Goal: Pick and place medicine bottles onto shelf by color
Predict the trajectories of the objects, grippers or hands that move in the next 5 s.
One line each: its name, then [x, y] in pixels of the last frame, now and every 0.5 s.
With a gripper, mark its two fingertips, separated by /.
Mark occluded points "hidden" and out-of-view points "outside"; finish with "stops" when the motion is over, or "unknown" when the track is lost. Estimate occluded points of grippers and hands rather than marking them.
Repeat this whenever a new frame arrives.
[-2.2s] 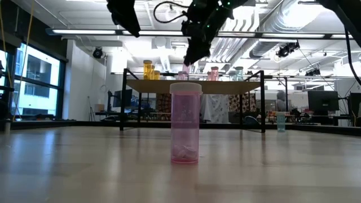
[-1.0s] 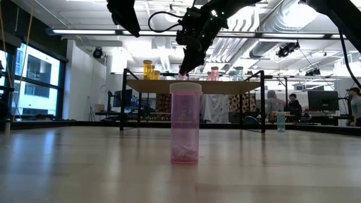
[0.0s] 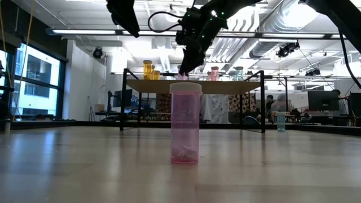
robot's left gripper: [137, 37]/[138, 33] [137, 37]/[138, 33] [137, 37]/[138, 33] [138, 36]/[138, 30] [146, 31]/[144, 23] [150, 20]/[145, 7] outside outside [168, 13]/outside [172, 29]/[163, 6] [175, 64]/[165, 43]
robot's right gripper: [181, 74]/[182, 75] [183, 75]/[185, 77] [183, 70]/[185, 72] [191, 57]/[193, 61] [201, 35]/[201, 42] [215, 14]/[215, 21] [230, 18]/[229, 23] [268, 28]/[269, 35] [286, 51]/[290, 57] [272, 42]/[274, 49] [270, 40]/[272, 47]

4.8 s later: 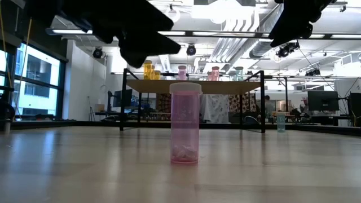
large pink medicine bottle: [185, 123] [185, 123] [185, 123] [185, 123] [185, 123] [185, 122] [196, 103] [205, 67] [197, 45] [187, 40] [184, 45]
robot's left gripper: [178, 51]/[170, 32] [170, 78]/[161, 62] [171, 102]/[161, 89] [203, 115]/[204, 109] [205, 123]/[207, 119] [205, 122]/[207, 119] [210, 110]/[212, 106] [219, 65]/[224, 59] [201, 41]/[205, 38] [191, 38]/[194, 36] [185, 42]/[189, 40]
robot's right gripper: [270, 40]/[272, 47] [268, 37]/[270, 45] [265, 32]/[267, 42] stops

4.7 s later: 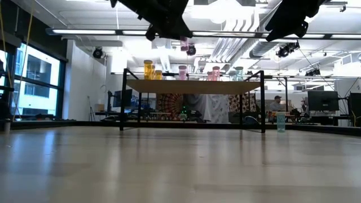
large pink medicine bottle: [184, 39] [184, 48] [184, 56] [183, 64] [183, 68] [185, 67] [186, 66] [187, 65] [188, 69] [191, 70] [191, 70]
robot's left gripper: [187, 39]/[191, 37] [185, 45]/[189, 43] [184, 52]/[188, 51] [186, 62]/[190, 62] [185, 68]/[190, 67] [186, 67]/[190, 66] [190, 61]/[194, 60] [188, 67]/[193, 66] [190, 67]/[195, 67] [193, 69]/[198, 69] [193, 70]/[198, 69]

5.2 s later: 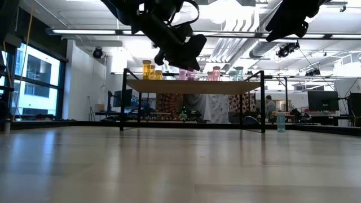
robot's left gripper: [193, 70]/[198, 69] [192, 70]/[199, 70] [193, 64]/[202, 63] [190, 45]/[198, 43] [182, 22]/[188, 17] [173, 37]/[176, 33] [155, 48]/[156, 41] [136, 52]/[134, 47] [130, 46]/[126, 41] stops
robot's right gripper: [267, 32]/[268, 41] [267, 32]/[268, 41] [268, 32]/[268, 41] [266, 33]/[267, 42] [249, 25]/[251, 32] [232, 47]/[237, 50] [219, 60]/[226, 61] [206, 70]/[215, 72] [201, 73]/[210, 75] [200, 74]/[210, 76] [200, 76]/[210, 79]

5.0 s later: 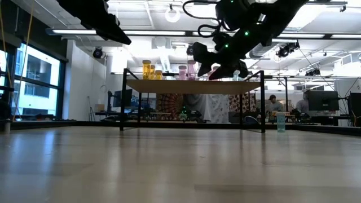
large pink medicine bottle: [191, 70] [191, 70] [191, 70] [191, 71] [190, 71] [189, 71] [189, 71] [187, 71] [183, 70] stops
robot's right gripper: [199, 75]/[209, 79] [197, 74]/[207, 78] [199, 73]/[209, 77] [195, 72]/[204, 77] [194, 70]/[203, 75] [196, 71]/[205, 76] [196, 72]/[205, 77] [190, 72]/[199, 76] [189, 72]/[198, 77] [188, 71]/[198, 76] [202, 53]/[211, 57]

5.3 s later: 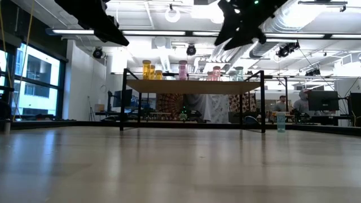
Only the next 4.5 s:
robot's left gripper: [128, 45]/[123, 40] [131, 41]/[126, 35] [131, 42]/[127, 35] [131, 42]/[127, 35] [131, 42]/[127, 35] [130, 42]/[127, 35] [130, 42]/[126, 33] [130, 42]/[126, 33] [130, 42]/[126, 33] [132, 39]/[129, 29]
robot's right gripper: [215, 46]/[223, 50] [245, 38]/[252, 45] [294, 53]/[302, 61] [339, 55]/[346, 61] [358, 58]/outside outside outside outside outside outside

